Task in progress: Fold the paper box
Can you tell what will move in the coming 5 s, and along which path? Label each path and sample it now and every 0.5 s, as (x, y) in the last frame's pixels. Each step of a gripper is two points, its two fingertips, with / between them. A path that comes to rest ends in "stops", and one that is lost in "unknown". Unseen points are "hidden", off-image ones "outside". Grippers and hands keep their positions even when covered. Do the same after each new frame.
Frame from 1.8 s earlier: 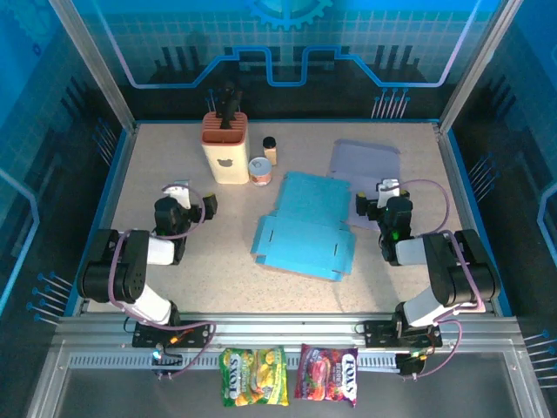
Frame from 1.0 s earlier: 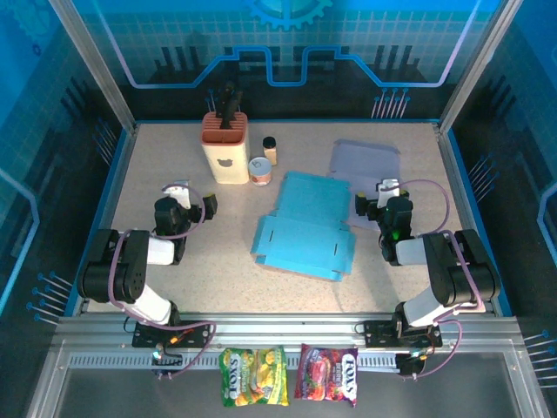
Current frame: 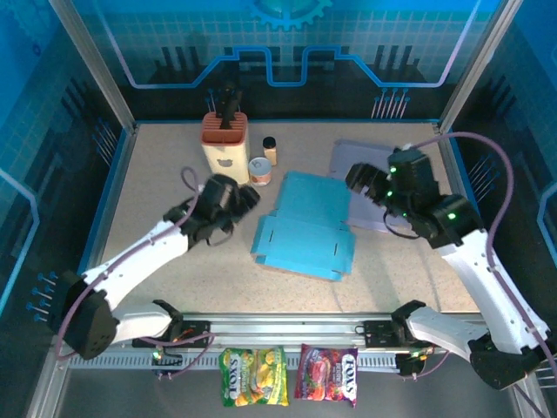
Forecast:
blue and white paper box: (307, 228) (307, 228) (307, 228) (308, 226) (311, 224) (314, 214) (317, 199) (315, 195) (316, 187) (320, 175) (320, 186)
robot's left gripper: (237, 214)/(254, 197) (278, 275)/(290, 259) (271, 272)/(278, 256) (275, 265)/(281, 251) (275, 260)/(278, 252) (279, 237)/(279, 237) (287, 211)/(287, 210) (289, 204)/(289, 204) (293, 199)/(293, 199) (254, 188)/(276, 177) (252, 189)/(283, 204)
robot's right gripper: (355, 174)/(382, 189) (337, 241)/(360, 252) (331, 238)/(351, 250) (331, 229)/(349, 242) (330, 239)/(347, 249) (335, 224)/(353, 235) (333, 242)/(344, 262) (321, 206)/(325, 225) (325, 196)/(326, 198) (337, 142)/(337, 142) (332, 160)/(332, 161)

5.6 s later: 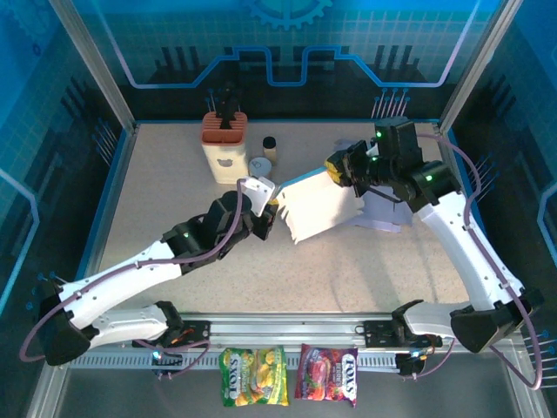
blue and white paper box: (320, 199) (314, 190) (312, 189) (309, 185) (288, 199) (253, 215) (267, 231) (269, 233) (276, 230) (282, 226) (286, 223)
robot's left gripper: (275, 202)/(275, 202) (272, 203)/(272, 203) (270, 206)/(271, 206) (270, 206)/(271, 206) (230, 199)/(254, 205) (164, 221)/(183, 217) (170, 254)/(185, 251) (187, 265)/(198, 262) (206, 258)/(218, 257) (228, 249)/(238, 251) (230, 232)/(244, 235)
robot's right gripper: (327, 164)/(328, 169) (315, 154)/(318, 167) (309, 155)/(313, 166) (303, 162)/(304, 164) (291, 178)/(291, 179) (250, 187)/(251, 188) (246, 202)/(247, 202) (246, 212)/(247, 212) (250, 208)/(251, 208) (258, 201)/(258, 202) (261, 200)/(262, 200)

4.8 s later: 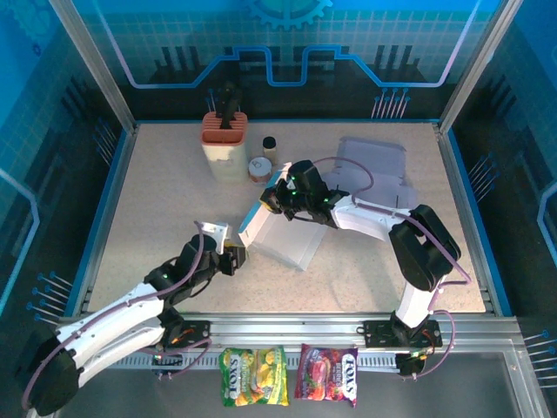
robot's left gripper: (233, 245)/(243, 248) (223, 217)/(236, 216) (230, 229)/(243, 228) (231, 232)/(243, 231) (226, 225)/(239, 223) (233, 229)/(244, 227) (237, 234)/(248, 233) (222, 226)/(236, 225) (220, 242)/(229, 240) (234, 237)/(244, 237) (242, 235)/(249, 236)

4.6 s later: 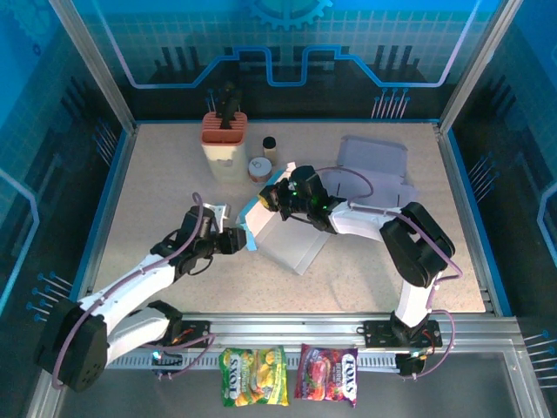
blue and white paper box: (286, 225) (288, 225) (289, 225) (291, 225) (292, 224) (292, 223) (293, 224) (294, 225) (291, 220) (288, 213) (286, 206)
robot's left gripper: (236, 236)/(245, 236) (242, 234)/(250, 236) (245, 232)/(252, 234) (249, 230)/(257, 231) (250, 227)/(257, 228) (251, 224)/(254, 224) (248, 223)/(257, 224) (249, 221)/(250, 221) (247, 218)/(248, 218) (238, 212)/(239, 212) (243, 201)/(244, 201)
robot's right gripper: (259, 196)/(259, 196) (258, 200)/(258, 200) (261, 199)/(261, 199) (265, 197)/(265, 197) (268, 196)/(268, 196) (268, 195)/(268, 195) (267, 196)/(267, 197) (268, 197)/(268, 198) (266, 198)/(268, 215) (304, 161)/(309, 181) (324, 150)/(336, 161)

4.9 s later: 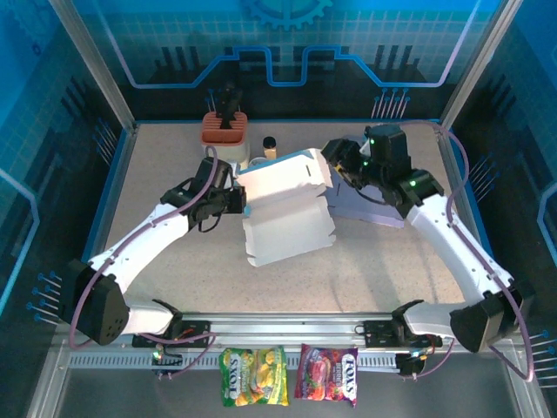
blue and white paper box: (285, 207) (290, 200) (294, 192) (294, 190) (294, 190) (294, 189) (298, 173) (301, 168) (301, 170) (299, 174) (298, 177)
robot's left gripper: (241, 199)/(242, 199) (252, 203)/(253, 203) (258, 199)/(259, 199) (259, 199)/(259, 199) (259, 199)/(259, 199) (259, 199)/(259, 199) (266, 180)/(266, 180) (270, 178)/(270, 178) (270, 180)/(270, 179) (269, 181)/(270, 181) (268, 185)/(268, 184)
robot's right gripper: (324, 152)/(335, 165) (348, 163)/(360, 170) (349, 174)/(357, 181) (341, 172)/(350, 180) (340, 172)/(349, 180) (329, 168)/(341, 175) (348, 125)/(356, 129) (338, 119)/(343, 123) (330, 126)/(336, 128) (321, 132)/(330, 131) (314, 142)/(324, 139)

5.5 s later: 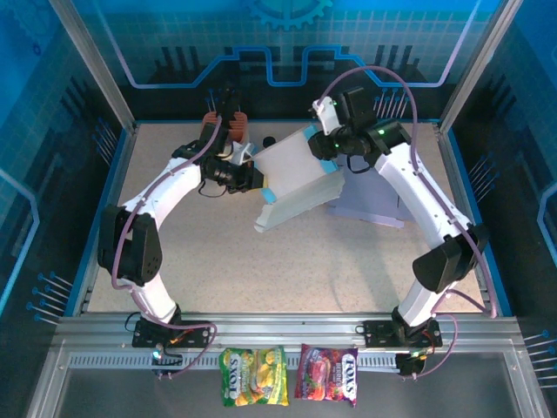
blue and white paper box: (298, 177) (300, 177) (301, 178) (302, 178) (305, 178) (308, 178) (311, 177) (312, 176) (312, 175) (307, 204) (303, 230)
robot's left gripper: (266, 187)/(267, 187) (266, 187)/(266, 186) (264, 187)/(265, 187) (264, 188)/(264, 187) (265, 184)/(265, 184) (268, 184)/(268, 183) (268, 184)/(268, 184) (268, 183)/(268, 183) (272, 183)/(272, 183) (272, 193)/(272, 192) (269, 227)/(270, 227)
robot's right gripper: (314, 146)/(323, 141) (324, 142)/(325, 141) (321, 147)/(326, 144) (322, 149)/(326, 147) (329, 146)/(330, 145) (332, 147)/(332, 147) (333, 151)/(339, 149) (333, 151)/(337, 150) (338, 149)/(339, 149) (339, 163)/(339, 162) (334, 207)/(335, 207)

